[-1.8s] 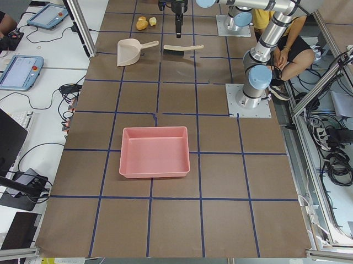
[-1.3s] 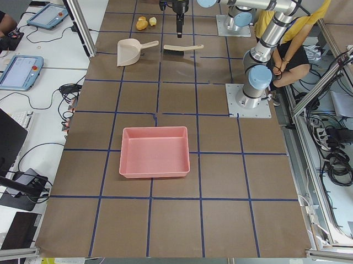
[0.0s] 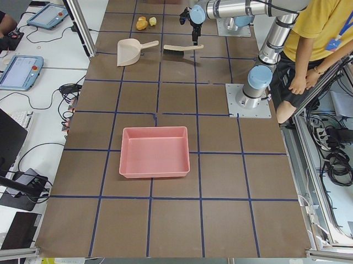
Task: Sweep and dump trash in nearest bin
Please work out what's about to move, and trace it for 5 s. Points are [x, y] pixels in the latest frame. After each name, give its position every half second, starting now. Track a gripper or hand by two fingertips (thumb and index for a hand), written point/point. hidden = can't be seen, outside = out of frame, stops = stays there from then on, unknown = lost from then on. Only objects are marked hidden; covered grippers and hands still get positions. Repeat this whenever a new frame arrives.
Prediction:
hand on the left: [303, 90]/[296, 94] [317, 137]/[308, 141] [328, 170]/[317, 174] outside outside outside outside outside outside outside outside
hand on the right: [306, 82]/[307, 89] [326, 132]/[325, 138] [340, 166]/[338, 172] outside outside outside outside outside outside outside outside
robot's left gripper: [196, 46]/[199, 37] [197, 50]/[200, 42] [198, 51]/[201, 43] [199, 51]/[200, 47] [199, 48]/[200, 46] [201, 46]/[202, 44] [198, 43]/[199, 40] [195, 44]/[195, 41] stops
robot's right gripper: outside [162, 0]/outside [162, 2]/outside [162, 3]/outside [162, 3]/outside [162, 3]/outside [162, 3]/outside [162, 5]/outside [160, 19]/[158, 11] [156, 33]/[153, 26] [152, 47]/[150, 40]

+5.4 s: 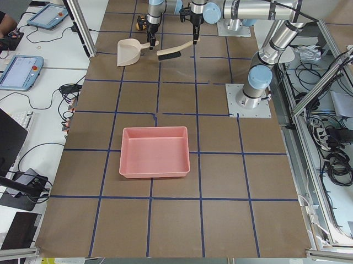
beige dustpan: [132, 51] [132, 51] [132, 51] [132, 51] [131, 50] [129, 47] [126, 39] [127, 24] [130, 13] [136, 9] [143, 6]
robot's right gripper: [151, 50]/[149, 42] [153, 49]/[151, 42] [155, 47]/[153, 40] [156, 48]/[154, 42] [156, 48]/[155, 44] [155, 44]/[154, 41] [151, 33]/[149, 30] [149, 14]/[147, 12] outside outside outside

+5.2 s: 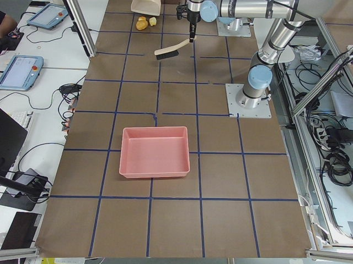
beige hand brush with black bristles: [172, 50] [172, 50] [169, 49] [165, 47] [162, 44] [158, 40] [154, 36] [152, 33] [150, 31] [148, 29] [148, 28]
robot's left gripper: [191, 43]/[191, 40] [191, 43]/[191, 40] [191, 43]/[191, 41] [185, 40]/[185, 38] [181, 38]/[181, 35] [177, 34]/[177, 31] [173, 31]/[174, 28] [169, 29]/[169, 27] [167, 25]/[167, 23] stops

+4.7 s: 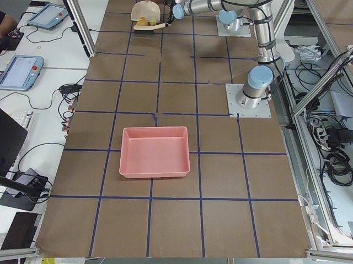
robot's left gripper: [166, 27]/[166, 24] [167, 26]/[167, 24] [168, 26]/[168, 24] [168, 22]/[168, 20] stops

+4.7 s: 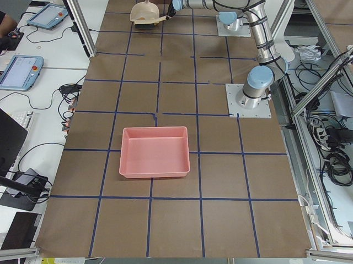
beige hand brush with black bristles: [148, 24] [149, 23] [151, 23] [151, 21] [152, 20] [153, 18] [154, 16] [153, 11] [148, 10] [142, 11] [135, 15]
orange potato-shaped item: [141, 23] [138, 18] [135, 16] [134, 18] stops
robot's left gripper: [166, 19]/[166, 17] [167, 20]/[167, 17] [168, 20]/[168, 17] [169, 20]/[169, 18] [168, 18]/[169, 16] [169, 18]/[170, 16] [168, 15]/[170, 14] [169, 9]/[170, 8] [169, 7]/[170, 5] [156, 9]/[156, 6] [147, 17]/[148, 15]

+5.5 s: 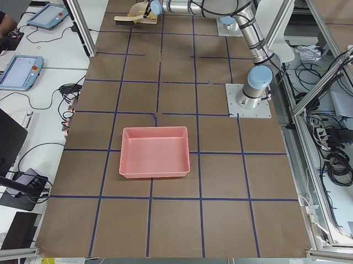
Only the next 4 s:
beige hand brush with black bristles: [128, 20] [131, 22] [135, 21] [141, 16] [147, 12] [148, 26] [151, 39] [171, 47] [173, 42]
orange potato-shaped item: [131, 18] [132, 18] [133, 17] [136, 14] [138, 12] [138, 12] [138, 12] [137, 11] [137, 9]
robot's left gripper: [144, 18]/[145, 16] [146, 21]/[147, 19] [149, 20]/[150, 18] [157, 14]/[159, 12] [159, 11]/[161, 9] [153, 19]/[154, 17] [168, 33]/[168, 31] [189, 40]/[189, 37] [193, 36]/[193, 33]

